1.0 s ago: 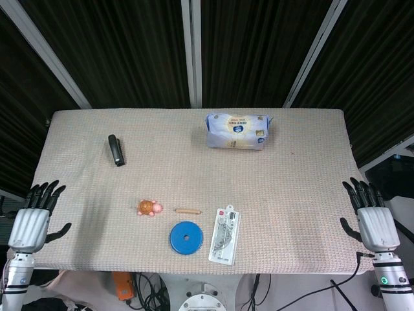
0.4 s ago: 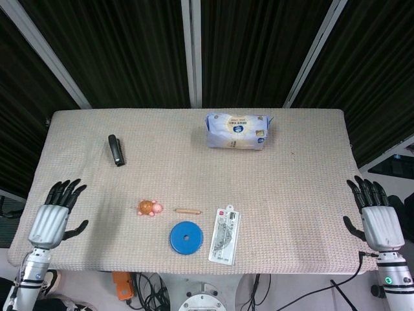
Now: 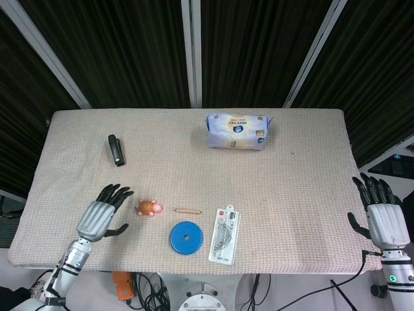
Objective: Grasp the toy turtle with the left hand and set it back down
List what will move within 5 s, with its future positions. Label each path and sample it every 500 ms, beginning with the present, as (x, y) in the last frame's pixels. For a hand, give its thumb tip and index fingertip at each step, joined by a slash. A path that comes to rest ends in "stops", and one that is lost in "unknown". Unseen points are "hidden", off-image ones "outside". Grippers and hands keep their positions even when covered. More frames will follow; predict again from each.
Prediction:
pink and orange toy turtle: (149, 208) (149, 208) (149, 207) (148, 206) (146, 205) (146, 205) (144, 207) (140, 207) (142, 205) stops
left robot hand: (127, 225)/(133, 192) (145, 221)/(151, 198) (144, 213)/(150, 197) (146, 209)/(148, 201) (144, 209)/(146, 200) (141, 214)/(146, 194) (144, 211)/(145, 202) (143, 211)/(141, 203) (142, 212)/(143, 198) (142, 211)/(140, 202) (141, 210)/(139, 204)
right robot hand: (349, 213)/(353, 178) (355, 214)/(360, 178) stops

